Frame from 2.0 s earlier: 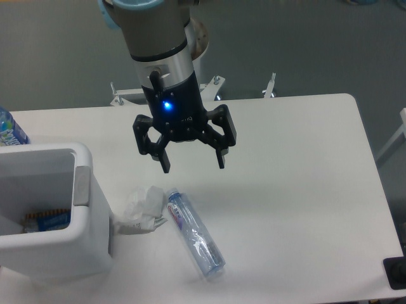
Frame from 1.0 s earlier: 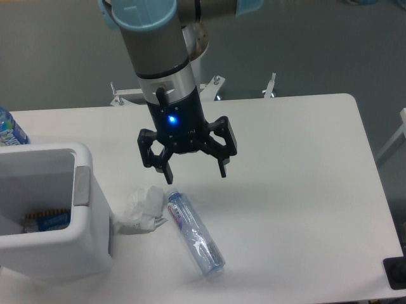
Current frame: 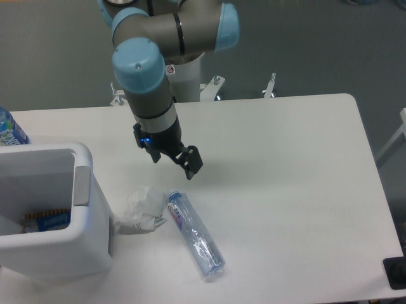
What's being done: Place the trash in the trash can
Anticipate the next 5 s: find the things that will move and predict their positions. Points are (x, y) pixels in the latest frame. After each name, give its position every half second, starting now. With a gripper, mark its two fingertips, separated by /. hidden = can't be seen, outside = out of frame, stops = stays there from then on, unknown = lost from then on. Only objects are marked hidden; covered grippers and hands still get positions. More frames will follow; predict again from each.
crumpled white wrapper: (142, 211) (142, 211) (142, 211) (142, 211) (141, 212) (138, 213) (135, 217) (141, 244) (135, 253) (96, 230) (48, 200)
gripper: (189, 174)/(158, 158) (173, 185)/(146, 167) (169, 198)/(144, 180) (166, 200)/(145, 184) (162, 199)/(145, 187) (154, 194)/(154, 194) (151, 195)/(151, 195) (160, 221)/(160, 221) (172, 230)/(172, 230) (108, 195)/(108, 195) (62, 161)/(62, 161)

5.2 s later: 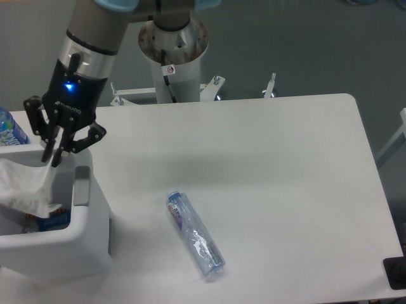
crumpled white wrapper: (27, 187) (50, 209) (53, 213) stops
clear plastic bottle: (195, 234) (195, 234) (195, 234) (195, 234) (195, 234) (195, 234) (195, 234) (195, 233) (195, 232) (199, 230) (202, 228)
gripper: (56, 165)/(46, 160) (90, 168)/(40, 147) (185, 198)/(135, 195) (232, 241)/(190, 248) (241, 251)/(206, 261) (234, 255)/(200, 266) (229, 258)/(196, 270) (230, 261)/(197, 273) (223, 264)/(203, 271) (227, 263)/(206, 271) (231, 261)/(208, 267)

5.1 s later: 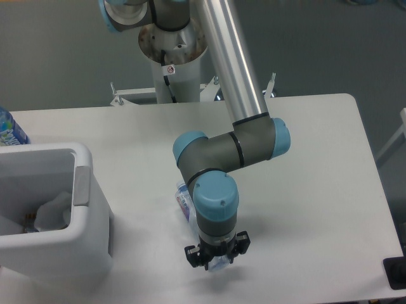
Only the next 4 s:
clear plastic bottle: (202, 228) (220, 231) (231, 223) (205, 206) (140, 198) (70, 196) (48, 210) (36, 218) (34, 220)
gripper: (231, 260)/(208, 266) (252, 271)/(226, 277) (281, 264)/(249, 270) (258, 234)/(222, 239) (174, 234)/(135, 238) (100, 233)/(57, 233) (67, 246)/(21, 245) (79, 242)/(11, 240) (158, 208)/(91, 211)

